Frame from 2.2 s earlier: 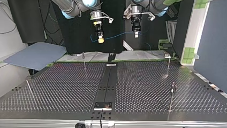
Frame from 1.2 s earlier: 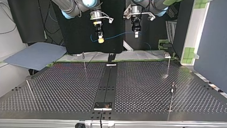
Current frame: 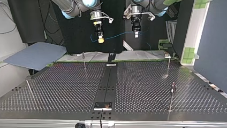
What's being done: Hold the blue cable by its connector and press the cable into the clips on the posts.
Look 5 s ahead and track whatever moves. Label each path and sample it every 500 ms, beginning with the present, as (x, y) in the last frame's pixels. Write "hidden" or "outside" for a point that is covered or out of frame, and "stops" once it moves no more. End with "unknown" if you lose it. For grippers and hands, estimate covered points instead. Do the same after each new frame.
blue cable: (125, 33) (125, 33) (125, 33) (125, 33) (125, 33) (125, 32) (126, 32) (126, 31) (126, 32) (125, 36) (125, 43)
robot's left gripper: (137, 37) (137, 37) (137, 37) (137, 37) (137, 37) (137, 37) (137, 37) (138, 36) (138, 35) (137, 40) (142, 44)
robot's right gripper: (101, 41) (101, 41) (101, 41) (101, 41) (101, 41) (102, 40) (102, 36) (102, 36) (102, 36) (101, 40) (101, 50)

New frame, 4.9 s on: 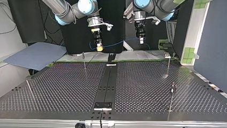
blue cable: (125, 41) (126, 50) (131, 58) (135, 61) (142, 63) (152, 68) (163, 73) (164, 75) (165, 77) (167, 79) (166, 81)
robot's left gripper: (142, 43) (144, 54) (155, 64) (160, 63) (166, 65) (177, 72) (193, 82) (190, 85) (189, 88) (194, 92) (192, 94)
robot's right gripper: (101, 48) (100, 58) (102, 65) (107, 71) (116, 73) (124, 74) (127, 76) (125, 78) (123, 80) (121, 81) (120, 83)

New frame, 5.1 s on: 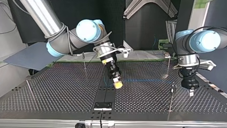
blue cable: (166, 81) (164, 85) (164, 86) (163, 86) (162, 86) (161, 86) (160, 86) stops
robot's left gripper: (192, 95) (188, 98) (190, 102) (189, 102) (189, 101) (187, 96) (180, 84) (181, 79) (180, 79) (178, 78) (180, 79)
robot's right gripper: (119, 84) (112, 87) (109, 91) (110, 94) (108, 94) stops

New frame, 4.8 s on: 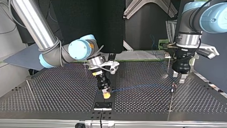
robot's left gripper: (179, 79) (180, 79) (179, 79) (170, 80) (164, 83) (158, 88) (156, 95) (154, 95) stops

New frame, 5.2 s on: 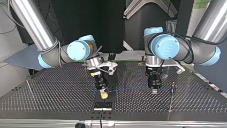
blue cable: (159, 88) (158, 86) (158, 84) (158, 82) (157, 80) (157, 80) (155, 80) (153, 80) (150, 80) (148, 79) (147, 78)
robot's left gripper: (155, 93) (144, 84) (131, 69) (128, 63) (126, 62) (123, 59) (121, 54) (119, 50) (114, 48) (111, 49) (108, 50)
robot's right gripper: (106, 93) (103, 88) (101, 81) (97, 75) (96, 66) (94, 55) (91, 45) (86, 36) (81, 33) (76, 40) (72, 42)

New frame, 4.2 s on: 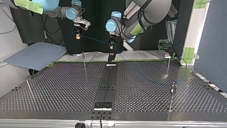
blue cable: (149, 80) (148, 79) (146, 78) (145, 78) (143, 77) (141, 74) (140, 73) (139, 76) stops
robot's left gripper: (112, 48) (110, 49) (106, 50) (103, 51) (100, 53) (97, 49) (96, 51) (95, 54) (95, 56) (95, 57) (97, 51)
robot's right gripper: (79, 36) (75, 41) (70, 43) (67, 46) (66, 47) (60, 47) (59, 49) (58, 52) (57, 53) stops

